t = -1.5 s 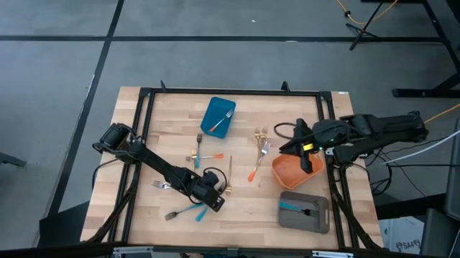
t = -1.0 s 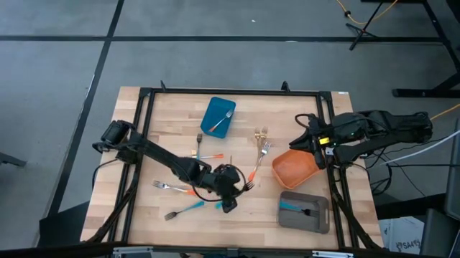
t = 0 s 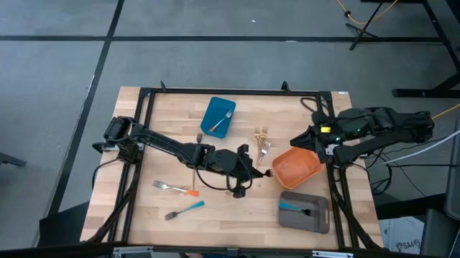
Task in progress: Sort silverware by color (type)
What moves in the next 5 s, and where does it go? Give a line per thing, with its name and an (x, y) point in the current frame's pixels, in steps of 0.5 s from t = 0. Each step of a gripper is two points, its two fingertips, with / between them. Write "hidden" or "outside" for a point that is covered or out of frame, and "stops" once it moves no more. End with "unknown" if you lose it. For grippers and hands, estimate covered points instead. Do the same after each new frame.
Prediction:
black fork with teal handle: (252, 171) (271, 182) (290, 193) (287, 191) (285, 186) (279, 185) (275, 184) stops
robot's left gripper: (263, 176)/(263, 176) (282, 185)/(282, 185) (300, 202)/(300, 202) (295, 199)/(295, 200) (290, 192)/(290, 192) (282, 185)/(282, 186) (282, 188)/(281, 189) stops
robot's right gripper: (291, 143)/(291, 142) (296, 138)/(296, 136) (296, 138)/(296, 136) (296, 139)/(296, 138) (295, 153)/(296, 151) (289, 163)/(289, 161) (287, 167)/(287, 166) (284, 174)/(286, 168) (276, 168)/(280, 164) (278, 173)/(281, 168) (293, 173)/(295, 168)

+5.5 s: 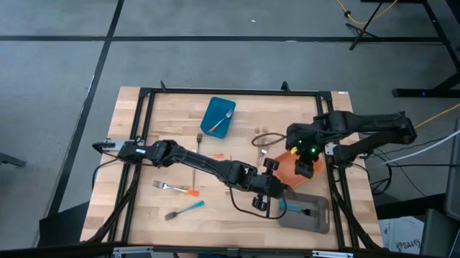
black fork with teal handle: (272, 180) (270, 177) (270, 177) (279, 187) (287, 191) (274, 172) (271, 168) (260, 169) (249, 169) (249, 173) (252, 175)
robot's left gripper: (278, 184)/(278, 184) (278, 181)/(278, 182) (277, 180)/(277, 180) (283, 196)/(283, 196) (294, 200)/(294, 200) (280, 177)/(279, 177) (276, 172)/(276, 172) (261, 163)/(261, 164) (252, 168)/(252, 169) (251, 172)/(250, 173) (255, 175)/(255, 176)
robot's right gripper: (296, 174)/(298, 168) (290, 179)/(292, 173) (290, 179)/(292, 173) (298, 172)/(300, 166) (303, 160)/(305, 154) (303, 160)/(305, 154) (302, 159)/(304, 153) (302, 159)/(304, 153) (300, 157)/(302, 151) (299, 156)/(301, 150) (297, 153)/(299, 147)

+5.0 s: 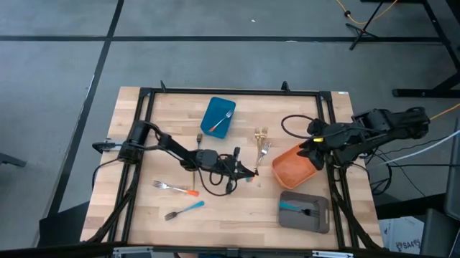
black fork with teal handle: (252, 175) (253, 168) (251, 157) (251, 153) (253, 153) (254, 153) (255, 154) (271, 166) (292, 193) (300, 209) (299, 211)
robot's left gripper: (255, 175)/(255, 176) (256, 171)/(256, 172) (254, 155)/(254, 155) (255, 152)/(255, 153) (256, 151)/(257, 152) (257, 151)/(257, 152) (257, 152)/(257, 153) (260, 161)/(260, 165) stops
robot's right gripper: (297, 153)/(299, 147) (275, 162)/(278, 155) (266, 161)/(269, 154) (261, 159)/(264, 152) (254, 158)/(258, 150) (254, 155)/(256, 151) (256, 156)/(256, 156) (273, 165)/(273, 165) (297, 200)/(297, 200) (306, 209)/(306, 209) (306, 208)/(306, 208)

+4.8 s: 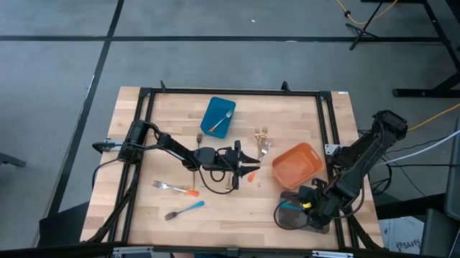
black fork with teal handle: (299, 209) (299, 213) (298, 217) (298, 221) stops
robot's left gripper: (260, 162)/(260, 167) (260, 162)/(260, 167) (260, 162)/(260, 167) (260, 162)/(260, 167) (253, 169)/(253, 174) (229, 183)/(229, 188) (194, 187)/(194, 191) (171, 180)/(171, 185) (171, 184)/(170, 189) stops
robot's right gripper: (306, 209)/(306, 209) (306, 208)/(306, 208) (306, 211)/(307, 206) (309, 212)/(309, 208) (304, 207)/(304, 202) (289, 191)/(289, 187) (275, 175)/(274, 170) stops

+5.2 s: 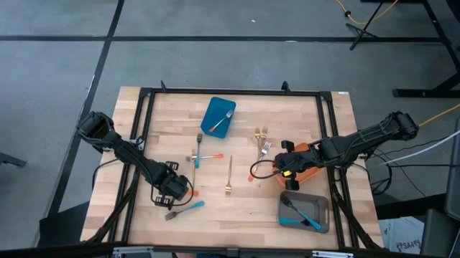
silver fork with orange handle: (176, 188) (176, 188) (176, 188) (180, 186) (192, 182) (204, 178) (215, 170) (227, 162) (230, 160) (230, 160) (230, 152)
robot's left gripper: (172, 186)/(171, 190) (172, 185)/(171, 190) (172, 186)/(172, 188) (175, 189)/(175, 190) (185, 192)/(184, 193) (201, 183)/(201, 183) (217, 171)/(217, 172) (228, 163)/(228, 163) (230, 161)/(230, 161) stops

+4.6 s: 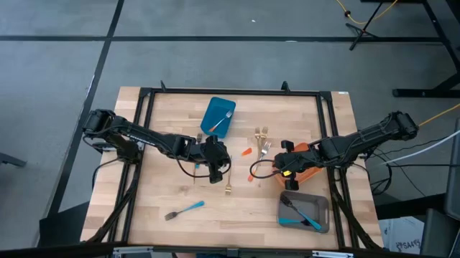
silver fork with orange handle: (230, 160) (230, 150) (230, 140) (233, 134) (242, 134) (247, 138) (249, 143) (249, 142) (249, 131) (243, 115) (233, 105)
robot's left gripper: (230, 161)/(230, 161) (230, 157)/(231, 157) (230, 142)/(231, 143) (229, 134)/(230, 134) (243, 137)/(243, 137) (246, 139)/(246, 139) (248, 148)/(248, 149) (248, 147)/(248, 148) (247, 133)/(248, 133) (245, 117)/(245, 118) (229, 106)/(229, 106)
robot's right gripper: (273, 172)/(273, 167) (273, 172)/(273, 167) (273, 172)/(273, 167) (273, 171)/(273, 167) (273, 171)/(273, 167) (273, 171)/(273, 167) (273, 170)/(272, 166) (269, 153)/(269, 148) (269, 130)/(270, 125) (264, 109)/(265, 105) (263, 106)/(263, 101)

